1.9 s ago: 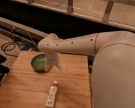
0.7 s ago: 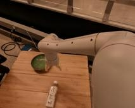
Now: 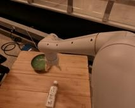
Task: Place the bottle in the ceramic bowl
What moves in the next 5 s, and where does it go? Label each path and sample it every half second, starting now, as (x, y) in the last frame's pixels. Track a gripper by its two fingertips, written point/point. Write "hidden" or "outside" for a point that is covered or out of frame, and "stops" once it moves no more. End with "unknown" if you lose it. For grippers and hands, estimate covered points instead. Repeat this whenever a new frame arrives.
small white-labelled plastic bottle: (52, 95) (52, 95) (52, 95) (52, 95) (52, 95) (52, 95) (52, 95) (52, 95) (51, 94) (47, 85) (44, 78)
robot's right gripper: (47, 71)/(60, 69) (47, 70)/(60, 69) (50, 74)/(62, 73) (50, 74)/(62, 73) (49, 83)/(61, 82) (48, 87)/(60, 86) (47, 88)/(60, 88) (50, 89)/(57, 89) (53, 88)/(54, 88) (49, 81)/(50, 80) (41, 67)/(42, 67)

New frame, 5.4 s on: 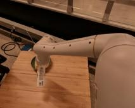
small white-labelled plastic bottle: (41, 74) (39, 69) (37, 64) (35, 58) (33, 54) (39, 56) (43, 59) (43, 59) (43, 59) (41, 60) (40, 61)
robot's right gripper: (41, 67)/(42, 67) (41, 67)/(42, 67) (40, 62)/(41, 62) (33, 51)/(34, 51) (32, 48)/(33, 48) (39, 51)/(40, 51) (42, 53)/(44, 53) (40, 53)/(46, 53) (36, 53)/(49, 52) stops

